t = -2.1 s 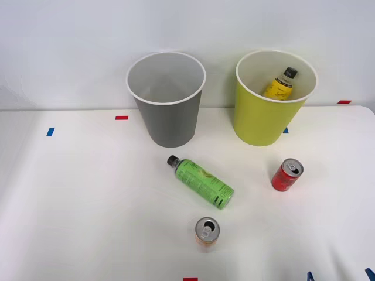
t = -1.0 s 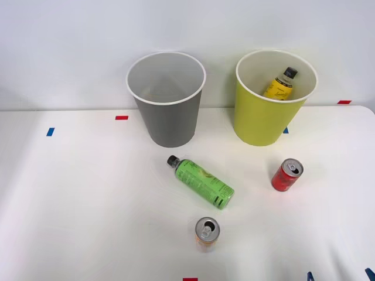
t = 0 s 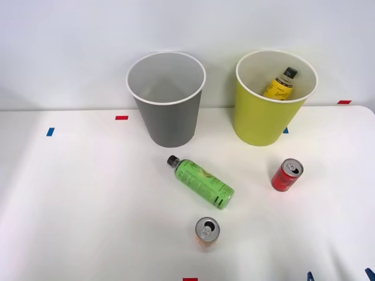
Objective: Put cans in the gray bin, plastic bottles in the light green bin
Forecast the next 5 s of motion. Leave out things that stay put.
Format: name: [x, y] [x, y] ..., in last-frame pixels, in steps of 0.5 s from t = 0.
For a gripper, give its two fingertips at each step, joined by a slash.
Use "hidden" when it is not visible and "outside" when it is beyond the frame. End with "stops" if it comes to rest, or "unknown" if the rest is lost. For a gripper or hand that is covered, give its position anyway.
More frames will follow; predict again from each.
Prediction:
robot's right gripper: [312, 276]/[366, 272] [312, 276]/[366, 272] [312, 276]/[366, 272] [312, 272]/[363, 274] [298, 239]/[346, 238] [286, 213]/[330, 213] [279, 193]/[321, 193] [273, 178]/[312, 177] [267, 166]/[304, 166] [265, 165]/[303, 165] [279, 162]/[289, 162]

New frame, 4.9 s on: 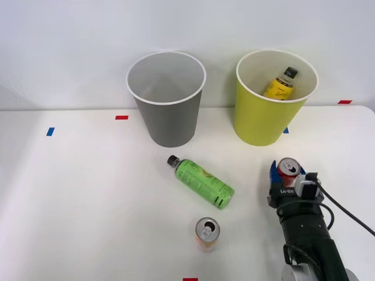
red soda can: [286, 174] [291, 175] [287, 159] [282, 143] [270, 107] [239, 71] [200, 53] [178, 47] hidden hidden hidden
robot's right gripper: [277, 162]/[290, 162] [289, 164]/[290, 164] [285, 158]/[286, 158] [278, 131]/[279, 131] [263, 88]/[264, 88] [230, 52]/[231, 51] [188, 29]/[189, 28] [161, 34]/[162, 34] [155, 33]/[156, 33] [144, 41]/[169, 36] [147, 43]/[181, 30]

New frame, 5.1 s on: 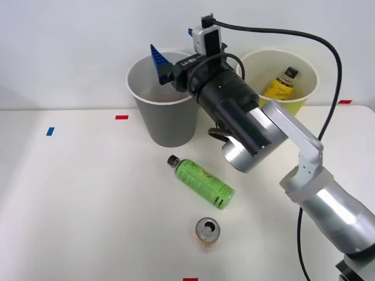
robot's right gripper: [154, 46]/[187, 32] [190, 67]/[225, 55] [246, 96]/[282, 90] [284, 138]/[320, 134] [315, 164]/[354, 167] [314, 182]/[352, 187] [296, 217]/[337, 216] [296, 249]/[340, 247] [298, 263]/[343, 260] stops

